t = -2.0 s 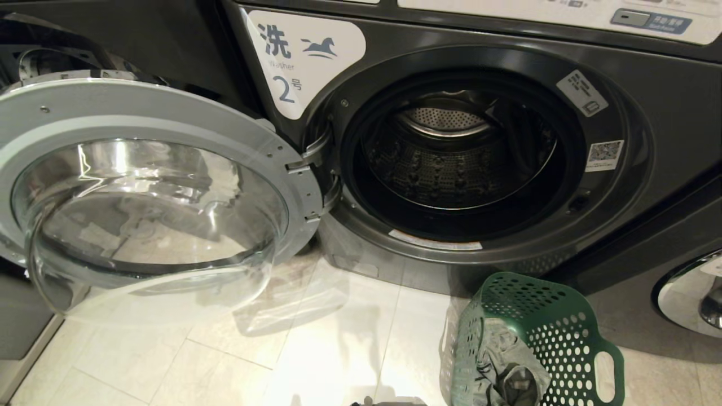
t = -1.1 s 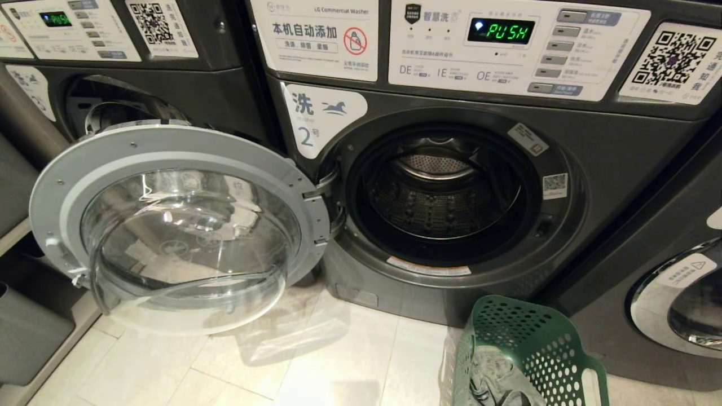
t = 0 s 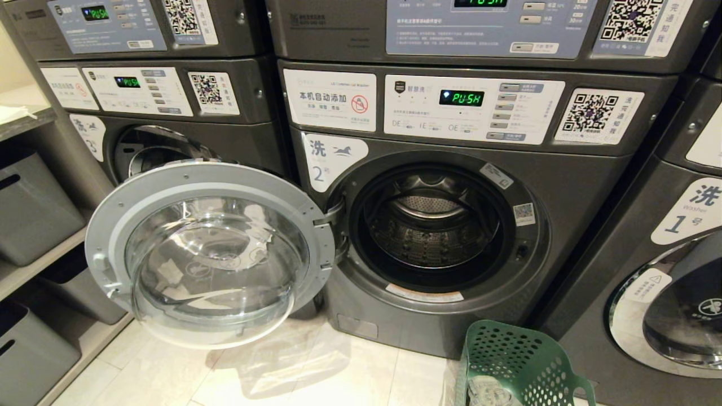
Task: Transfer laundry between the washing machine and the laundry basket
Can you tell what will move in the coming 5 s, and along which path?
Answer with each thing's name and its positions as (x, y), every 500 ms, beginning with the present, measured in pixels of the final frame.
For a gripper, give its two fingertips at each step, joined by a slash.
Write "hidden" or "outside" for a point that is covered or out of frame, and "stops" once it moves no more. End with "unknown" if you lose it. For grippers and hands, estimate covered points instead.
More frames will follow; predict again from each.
round glass washing machine door: (211, 250) (156, 273) (124, 288) stops
robot's left gripper: outside outside outside outside outside outside outside outside outside outside (1, 172)/(3, 171)

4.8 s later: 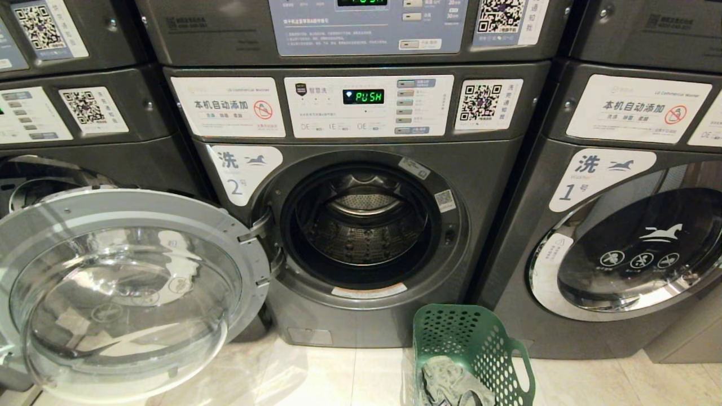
round glass washing machine door: (124, 288) (124, 288) (123, 290) (121, 295) (119, 306) (119, 314) (120, 322) (124, 323) (133, 317) (141, 312) (142, 308)
robot's left gripper: outside (25, 195)/(27, 194) (51, 208)/(53, 207) (52, 215)/(54, 214) (45, 227)/(47, 226) (37, 234)/(39, 233) (28, 241)/(30, 240) (28, 238)/(30, 237) (32, 241)/(34, 240) (36, 249)/(39, 248) (43, 251)/(45, 250)

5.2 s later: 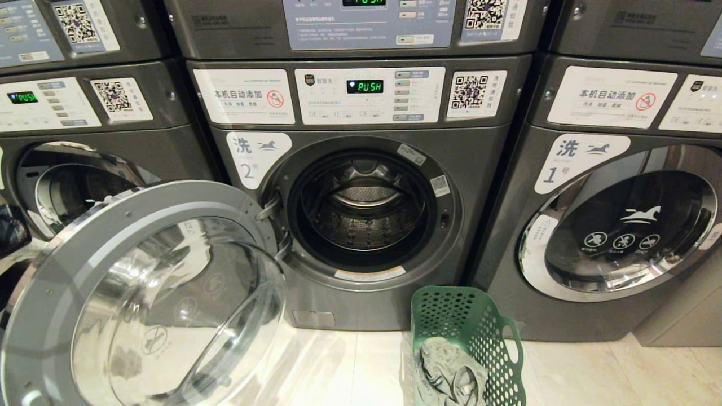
round glass washing machine door: (140, 307) (144, 308) (175, 316) (229, 316) (290, 286) (351, 254) (363, 235) stops
robot's left gripper: (54, 251)/(56, 250) (71, 250)/(73, 249) (113, 244)/(115, 243) (174, 231)/(176, 230) (220, 218)/(221, 217) (292, 209)/(294, 208) (386, 227)/(388, 226) (401, 212)/(402, 211) (400, 224)/(402, 223) stops
robot's right gripper: outside outside outside outside outside outside outside (621, 207)/(623, 207) (465, 261)/(466, 261) (447, 289)/(449, 288) (446, 284)/(447, 283)

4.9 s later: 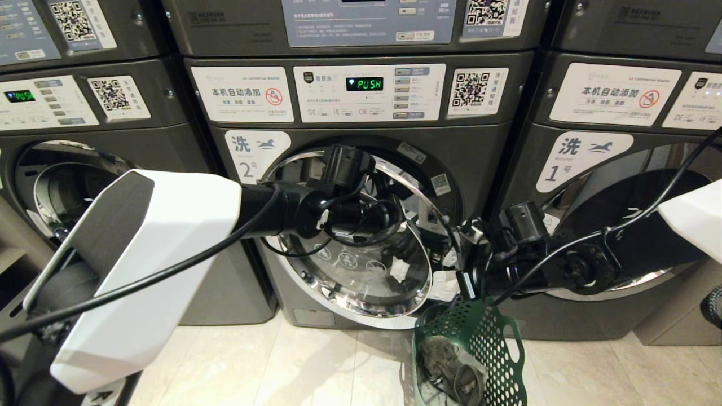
round glass washing machine door: (362, 239) (363, 233) (363, 222) (363, 215) stops
robot's left gripper: (400, 225)/(401, 224) (398, 219)/(400, 218) (375, 192)/(376, 191) (317, 147)/(318, 146) (262, 141)/(264, 139) (226, 132)/(227, 130) (200, 171)/(201, 169) (73, 215)/(75, 213) (14, 363)/(16, 362) outside outside
robot's right gripper: (448, 284)/(449, 283) (443, 271)/(444, 271) (444, 252)/(445, 252) (443, 235)/(444, 235) (443, 225)/(444, 225) (448, 257)/(450, 257) (467, 289)/(468, 289) (585, 305)/(587, 305) outside outside outside

